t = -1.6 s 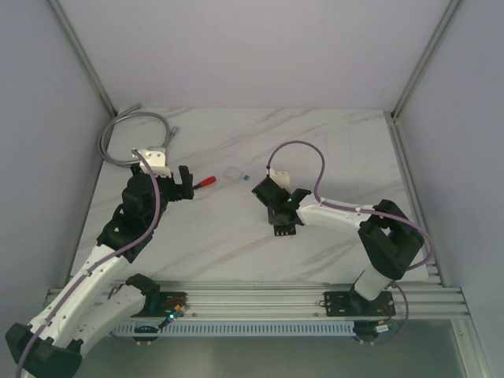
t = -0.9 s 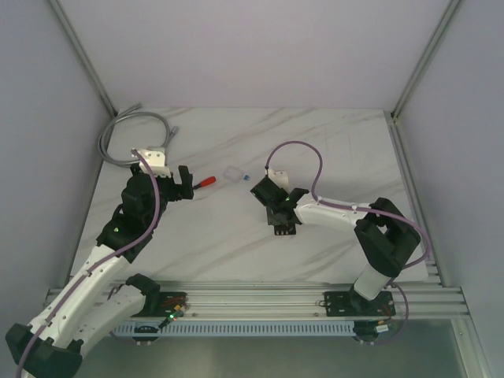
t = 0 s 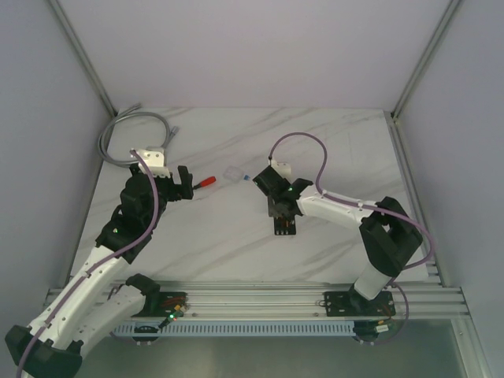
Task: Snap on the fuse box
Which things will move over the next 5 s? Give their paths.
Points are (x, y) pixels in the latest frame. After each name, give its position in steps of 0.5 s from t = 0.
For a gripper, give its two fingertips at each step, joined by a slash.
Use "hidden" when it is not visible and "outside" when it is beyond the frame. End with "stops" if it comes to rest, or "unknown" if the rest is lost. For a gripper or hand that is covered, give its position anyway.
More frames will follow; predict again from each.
blue blade fuse: (247, 178) (247, 178) (247, 178) (247, 178) (247, 178) (247, 178) hidden hidden hidden hidden (244, 191)
robot's right gripper: (276, 211)/(280, 211) (277, 214)/(277, 214) (277, 215)/(277, 215) (277, 216)/(277, 216) (277, 216)/(277, 216) (274, 215)/(276, 214) (259, 197)/(271, 192) (249, 187)/(260, 179) (242, 181)/(252, 173) (246, 182)/(249, 179) (254, 202)/(256, 201)

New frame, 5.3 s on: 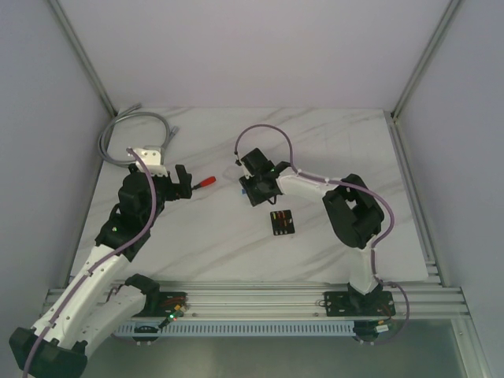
robot's left gripper: (161, 173)/(190, 174) (160, 173)/(189, 174) (160, 173)/(189, 174) (160, 173)/(189, 174) (160, 173)/(189, 174) (160, 173)/(189, 174) (167, 174)/(194, 174) (188, 186)/(210, 183) (219, 188)/(233, 188) (241, 177)/(250, 178) (248, 174)/(250, 174)
robot's right gripper: (253, 203)/(260, 199) (238, 192)/(247, 183) (238, 196)/(244, 188) (240, 198)/(246, 191) (241, 197)/(246, 191) (240, 194)/(244, 189) (244, 195)/(248, 192) (247, 183)/(252, 181) (247, 168)/(252, 168) stops

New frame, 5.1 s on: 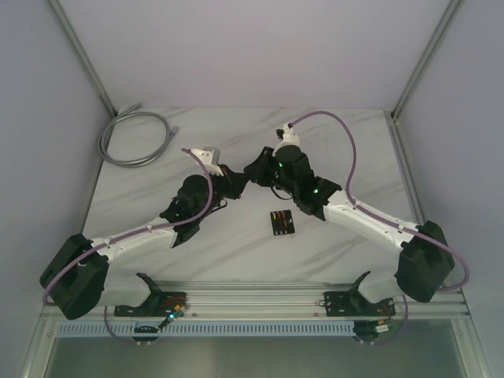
blue blade fuse: hidden (245, 173) (256, 178) (259, 185) (261, 188) (271, 188) hidden hidden hidden hidden hidden
robot's left gripper: (249, 174)/(250, 174) (248, 176)/(248, 176) (259, 180)/(259, 180) (263, 188)/(263, 188) (264, 192)/(264, 192) (247, 174)/(259, 190) (192, 162)/(220, 172) (166, 171)/(197, 171) (159, 170)/(189, 168) stops
robot's right gripper: (246, 169)/(250, 169) (251, 164)/(261, 162) (259, 173)/(264, 165) (260, 185)/(261, 180) (261, 188)/(261, 186) (270, 185)/(270, 184) (277, 199)/(279, 198) (275, 219)/(276, 218) stops

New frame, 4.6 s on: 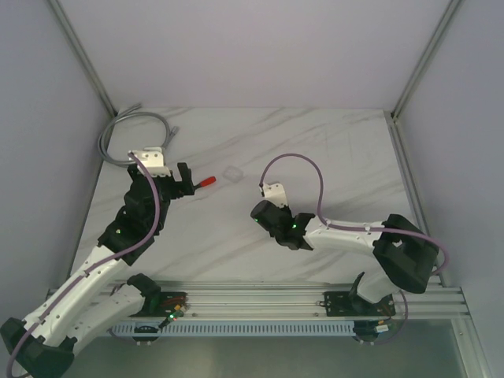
robot's right gripper: (277, 221)/(278, 221) (276, 220)/(278, 219) (277, 220)/(278, 220) (276, 219)/(278, 219) (276, 220)/(277, 220) (274, 220)/(276, 220) (272, 222)/(277, 222) (273, 222)/(277, 222) (275, 223)/(276, 223) (273, 224)/(274, 223) (267, 224)/(274, 222)

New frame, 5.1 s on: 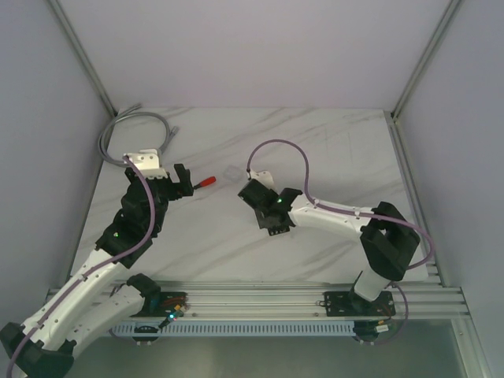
robot's left gripper: (157, 171)/(187, 169) (157, 172)/(187, 169) (157, 172)/(187, 170) (157, 172)/(187, 170) (157, 172)/(187, 170) (157, 172)/(188, 170) (158, 172)/(188, 170) (158, 172)/(188, 170) (161, 172)/(191, 171) (173, 179)/(200, 176) (151, 181)/(178, 174)
robot's right gripper: (265, 221)/(272, 218) (268, 222)/(272, 221) (270, 224)/(272, 223) (270, 224)/(271, 224) (271, 225)/(272, 224) (267, 224)/(270, 222) (264, 220)/(267, 219) (269, 222)/(269, 222) (266, 220)/(268, 219) (249, 191)/(267, 183) (230, 183)/(249, 169)

